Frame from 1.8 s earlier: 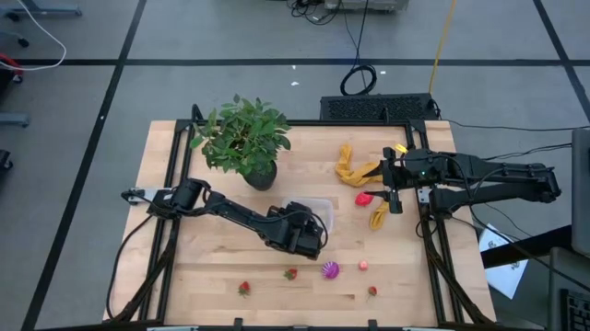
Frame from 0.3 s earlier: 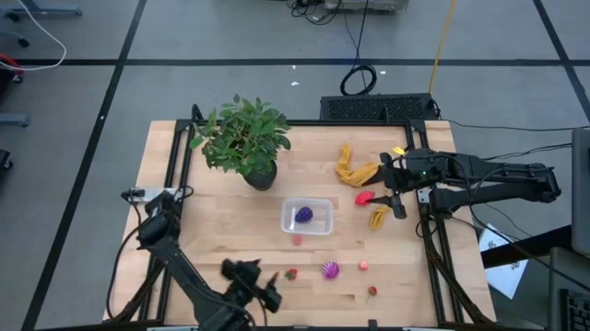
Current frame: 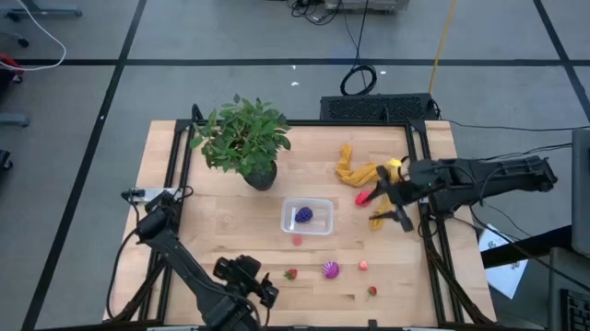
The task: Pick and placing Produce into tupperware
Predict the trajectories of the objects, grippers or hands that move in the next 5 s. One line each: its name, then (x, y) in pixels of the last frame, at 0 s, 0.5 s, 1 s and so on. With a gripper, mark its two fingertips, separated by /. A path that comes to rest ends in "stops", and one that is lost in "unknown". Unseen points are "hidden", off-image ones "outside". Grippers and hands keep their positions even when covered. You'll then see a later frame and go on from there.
robot's left gripper: (251, 262)/(269, 273) (256, 251)/(274, 262) (273, 260)/(289, 274) (296, 267)/(307, 287) (264, 259)/(277, 276) (265, 245)/(276, 261) (268, 237)/(279, 252) (270, 234)/(280, 250) (270, 232)/(281, 247) (273, 229)/(284, 243) (277, 234)/(287, 249)
robot's right gripper: (368, 221)/(362, 206) (372, 252)/(362, 237) (371, 251)/(362, 236) (370, 251)/(361, 237) (370, 251)/(360, 236) (367, 248)/(358, 233) stops

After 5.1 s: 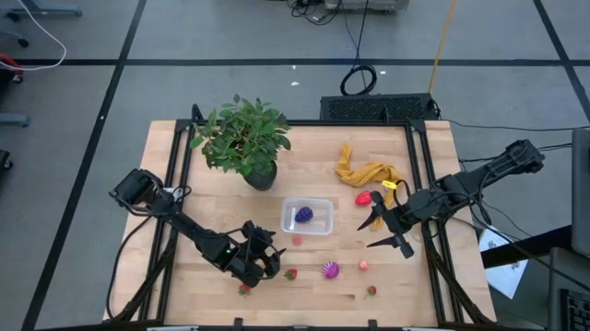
robot's left gripper: (277, 234)/(287, 250) (281, 239)/(291, 254) (286, 236)/(296, 249) (288, 238)/(298, 250) (289, 238)/(299, 250) (291, 240)/(302, 252) (294, 245)/(299, 251) (294, 247)/(299, 253) (293, 245)/(302, 255) stops

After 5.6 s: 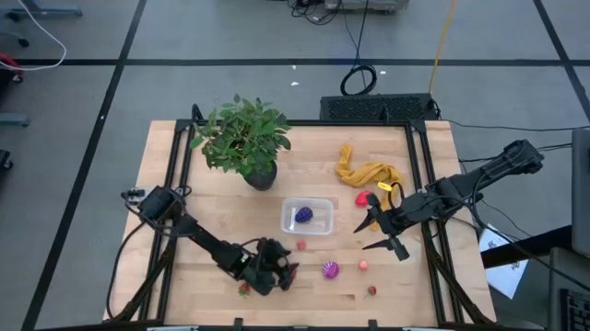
robot's left gripper: (290, 255)/(298, 267) (273, 248)/(279, 258) (241, 225)/(249, 233) (232, 224)/(240, 231) (224, 217)/(233, 225) stops
robot's right gripper: (362, 249)/(354, 234) (349, 258)/(341, 243) (327, 271)/(320, 256) (315, 266)/(308, 253) (310, 263)/(303, 251) (306, 262)/(297, 250) (301, 259)/(292, 248) (302, 259)/(294, 248) (300, 255)/(293, 244) stops

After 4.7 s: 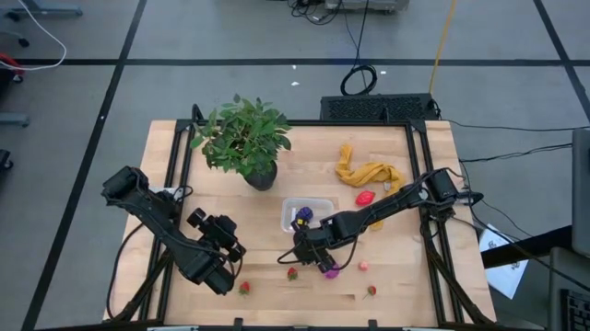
robot's right gripper: (303, 255)/(296, 243) (303, 255)/(296, 243) (304, 255)/(297, 243) (308, 252)/(301, 241) (309, 252)/(301, 241) (306, 251)/(302, 244) (304, 253)/(300, 247) (314, 236)/(310, 229) (319, 220)/(316, 212) stops

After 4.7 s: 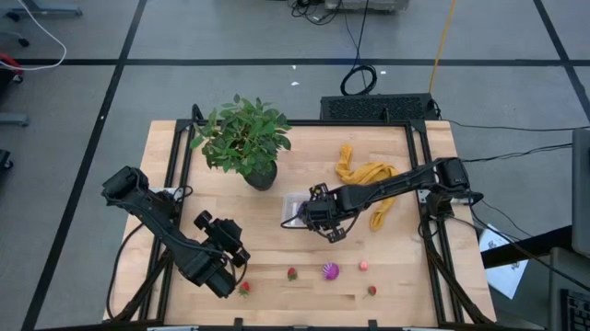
red strawberry with green leaves: (292, 274) (292, 274) (292, 274) (292, 274) (292, 274) (292, 274) (292, 274) (292, 274) (291, 257) (289, 238) (289, 238)
robot's left gripper: (233, 221)/(241, 230) (233, 221)/(241, 230) (234, 222)/(242, 231) (235, 222)/(242, 231) (241, 229)/(249, 239) (274, 256)/(278, 268) (291, 268)/(295, 279) (292, 276)/(297, 286) (292, 273)/(296, 283) (294, 276)/(298, 286) (280, 258)/(285, 268)
robot's right gripper: (320, 219)/(317, 211) (319, 219)/(316, 211) (319, 219)/(316, 211) (319, 214)/(314, 203) (323, 229)/(318, 216) (344, 230)/(342, 215) (346, 225)/(343, 211) (346, 225)/(343, 211) (345, 226)/(342, 212) (344, 227)/(341, 212) (338, 237)/(334, 222)

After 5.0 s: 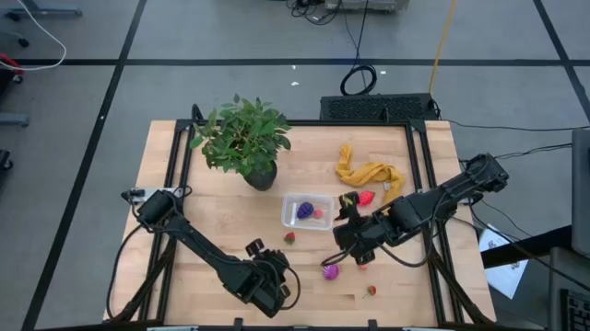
robot's left gripper: (280, 258)/(285, 268) (244, 238)/(252, 248) (234, 236)/(242, 245) (234, 235)/(242, 245) (236, 232)/(244, 241) stops
robot's right gripper: (338, 237)/(334, 222) (323, 260)/(316, 248) (300, 260)/(291, 250) (295, 256)/(286, 245) (294, 253)/(286, 244) (291, 246)/(283, 236) (294, 246)/(286, 237) (295, 246)/(288, 237) (299, 247)/(292, 238) (301, 246)/(293, 237) (304, 247)/(297, 239)

